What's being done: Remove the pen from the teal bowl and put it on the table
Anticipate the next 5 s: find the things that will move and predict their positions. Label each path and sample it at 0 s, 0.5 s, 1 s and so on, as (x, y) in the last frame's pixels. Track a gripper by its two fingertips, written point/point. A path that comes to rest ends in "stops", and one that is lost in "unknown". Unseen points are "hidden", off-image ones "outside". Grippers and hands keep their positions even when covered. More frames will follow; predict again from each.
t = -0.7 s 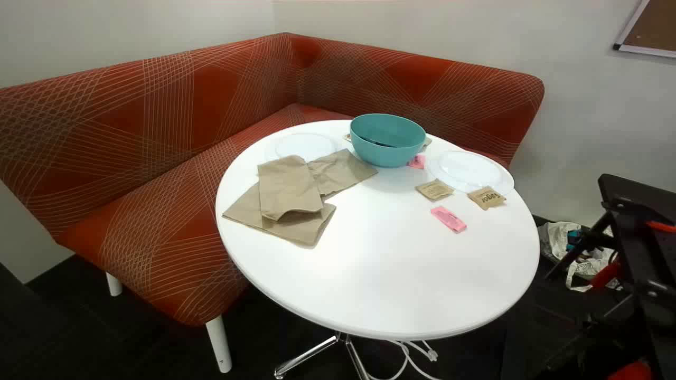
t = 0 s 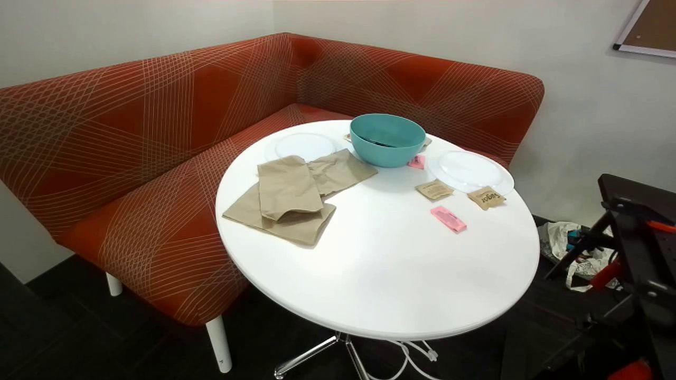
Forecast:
blue pen: (384, 146) (384, 146) (384, 146) (384, 146) (384, 146) (384, 146) (384, 146) (384, 146) (384, 146) (382, 144) (382, 101)
gripper: outside outside/(595, 14) (480, 40)/(474, 53) (429, 83)/(421, 97) (412, 104)/(404, 119) (401, 118)/(394, 134) (393, 128)/(387, 146) (388, 135)/(380, 154) (383, 145)/(377, 156) (378, 147)/(377, 149) (373, 108)/(371, 110)

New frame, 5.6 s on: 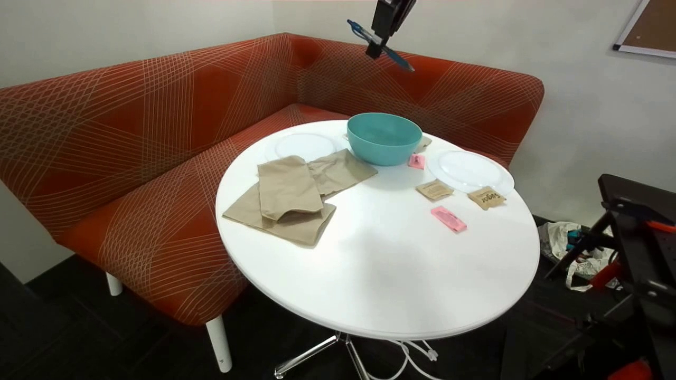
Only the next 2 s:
blue pen: (381, 45) (402, 104) (422, 162) (429, 209) (414, 231)
gripper: (373, 53)/(371, 54) (387, 103)/(386, 105) (425, 177)/(425, 181) (421, 210)/(420, 215) (410, 206)/(406, 221)

